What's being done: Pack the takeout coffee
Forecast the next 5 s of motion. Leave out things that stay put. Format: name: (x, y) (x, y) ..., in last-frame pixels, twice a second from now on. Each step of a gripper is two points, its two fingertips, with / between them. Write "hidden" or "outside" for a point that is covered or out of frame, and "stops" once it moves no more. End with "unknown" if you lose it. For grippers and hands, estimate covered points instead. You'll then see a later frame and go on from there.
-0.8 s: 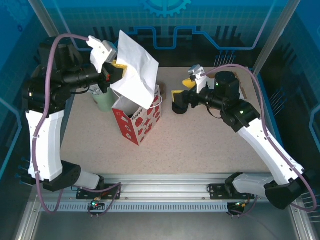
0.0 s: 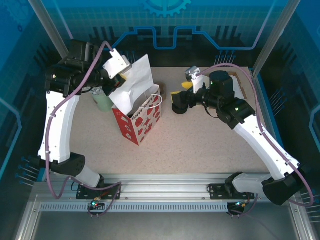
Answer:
white paper napkin: (133, 86) (134, 89) (135, 93) (136, 97) (137, 99) (140, 96) (140, 98) (138, 104) stops
robot's left gripper: (125, 79)/(125, 79) (127, 83)/(127, 83) (134, 86)/(134, 86) (135, 95)/(135, 95) (135, 94)/(137, 96) (142, 95)/(142, 95) (137, 92)/(137, 92) (138, 102)/(140, 103) (133, 95)/(141, 98) (95, 90)/(114, 91) (73, 113)/(91, 105)
robot's right gripper: (172, 94)/(182, 85) (172, 94)/(183, 86) (172, 94)/(183, 86) (173, 94)/(184, 86) (173, 94)/(184, 87) (174, 95)/(185, 88) (174, 95)/(185, 88) (173, 96)/(184, 89) (174, 96)/(185, 89) (188, 93)/(207, 87) (215, 100)/(235, 100)

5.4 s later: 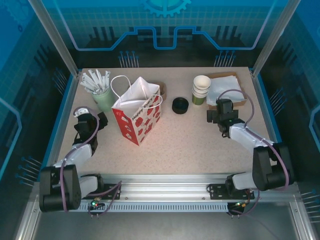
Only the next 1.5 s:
robot's left gripper: (83, 122)/(100, 115) (93, 116)/(109, 111) (101, 112)/(117, 110) (102, 113)/(119, 112)
robot's right gripper: (213, 113)/(231, 113) (209, 111)/(227, 110) stops

